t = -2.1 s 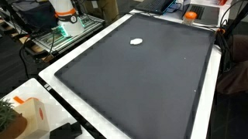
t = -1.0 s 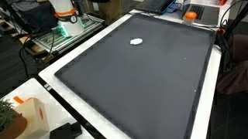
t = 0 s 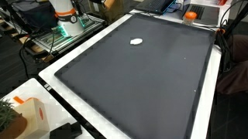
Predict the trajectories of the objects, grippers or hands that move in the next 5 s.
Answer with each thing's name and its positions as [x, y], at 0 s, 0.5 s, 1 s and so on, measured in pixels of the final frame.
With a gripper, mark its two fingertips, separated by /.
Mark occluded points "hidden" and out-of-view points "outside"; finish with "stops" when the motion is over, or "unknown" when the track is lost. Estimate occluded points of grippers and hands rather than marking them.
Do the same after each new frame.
wooden hand roller: [110, 0] hidden hidden hidden hidden hidden hidden hidden hidden [101, 0] [104, 3]

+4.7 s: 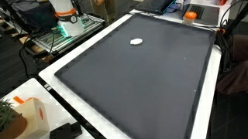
wooden hand roller: [101, 0] [106, 5] [112, 8] [118, 8] [127, 12] [130, 14] [132, 15] [136, 17] [139, 18] [141, 19] [143, 20]

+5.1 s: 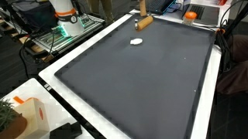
wooden hand roller: [144, 20] [145, 23] [146, 25] [149, 27] [149, 30] [148, 33] [148, 36] [148, 36] [149, 35] [148, 36] [145, 37]
gripper: outside [143, 1]/outside [146, 3]/[152, 1] [152, 5]/[157, 3] [151, 10]/[156, 8] [153, 17]/[158, 15] [153, 18]/[158, 16] [155, 19]/[160, 17] [157, 20]/[162, 18] [157, 23]/[162, 21] [156, 25]/[161, 23]

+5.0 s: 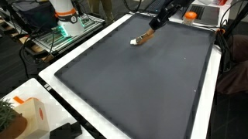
wooden hand roller: [145, 37] [148, 39] [151, 40] [153, 33] [156, 27] [148, 21] [141, 14] [138, 18] [136, 22] [137, 24] [140, 25]
gripper: [156, 25]/[161, 23] [158, 28]/[163, 25] [161, 29]/[166, 26] [165, 26]/[170, 23] [165, 9]/[170, 6] outside outside outside [133, 2]/[141, 2] [138, 4]/[146, 4] [138, 9]/[146, 8]

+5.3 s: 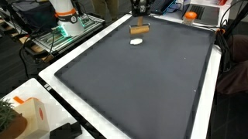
wooden hand roller: [139, 28] [137, 29] [136, 34] [136, 35] [137, 36] [137, 36] [135, 35] [135, 33] [134, 22] [130, 27] [129, 34]
gripper: [137, 13]/[145, 12] [134, 15]/[142, 14] [133, 21]/[141, 21] [134, 22]/[142, 22] [135, 22]/[143, 23] [135, 22]/[143, 23] [131, 20]/[140, 19] [132, 20]/[140, 18] [131, 3]/outside [126, 11]/[133, 8] [128, 17]/[133, 13]

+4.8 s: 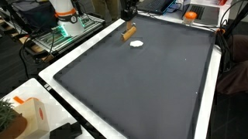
wooden hand roller: [129, 32] [130, 38] [130, 40] [135, 40] [141, 40] [146, 40] [143, 39] [141, 39] [139, 39] [136, 37] [132, 36]
gripper: [127, 16]/[132, 13] [130, 23]/[135, 19] [132, 25]/[136, 22] [138, 21]/[141, 18] [150, 25]/[153, 22] [147, 25]/[150, 21] [143, 24]/[147, 20] [141, 24]/[145, 20] [139, 24]/[143, 20] [132, 21]/[137, 17] [124, 23]/[129, 20]

